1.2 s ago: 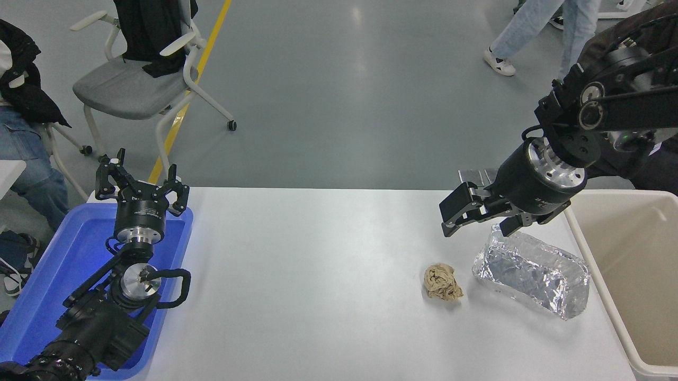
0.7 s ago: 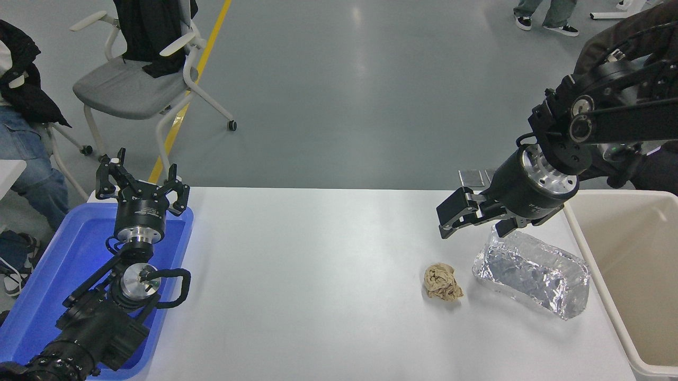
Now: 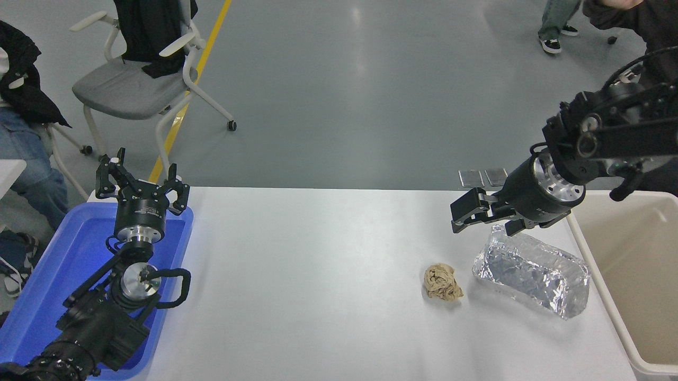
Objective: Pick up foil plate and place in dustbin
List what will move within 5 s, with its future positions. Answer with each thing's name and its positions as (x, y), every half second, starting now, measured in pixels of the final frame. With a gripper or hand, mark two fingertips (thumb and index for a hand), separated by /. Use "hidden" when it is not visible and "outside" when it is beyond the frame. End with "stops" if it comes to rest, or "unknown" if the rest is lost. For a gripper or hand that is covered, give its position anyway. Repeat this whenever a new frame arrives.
silver foil plate: (532, 271) (532, 271) (532, 271) (532, 271) (532, 271) (532, 278) (558, 227) (590, 164) (613, 151) (662, 173) (670, 220)
robot's right gripper: (465, 228)/(514, 231) (528, 228)/(575, 229) (582, 261)/(632, 268) (576, 281)/(624, 294) (587, 296)/(587, 296) (578, 294)/(578, 294) (597, 251)/(597, 251) (658, 159)/(658, 159) outside outside outside

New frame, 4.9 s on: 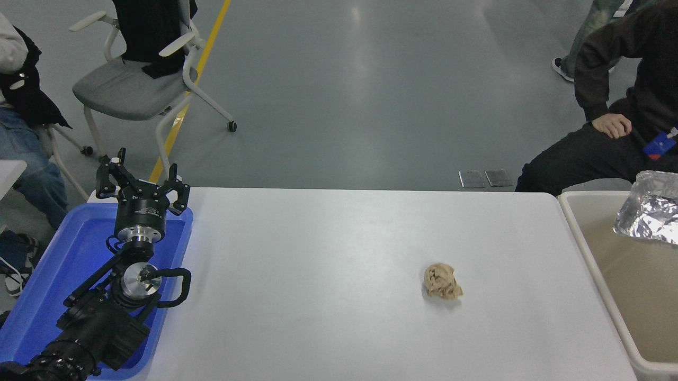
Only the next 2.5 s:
silver foil plate: (674, 212) (655, 255) hidden hidden hidden hidden
human hand on the right: (630, 125)/(628, 133) (643, 116)/(639, 126) (674, 76)/(672, 87) (675, 74)/(673, 86) (664, 92)/(659, 99) outside
robot's right gripper: outside outside outside (607, 214)/(653, 236) (522, 209)/(573, 207) (447, 231)/(505, 230)

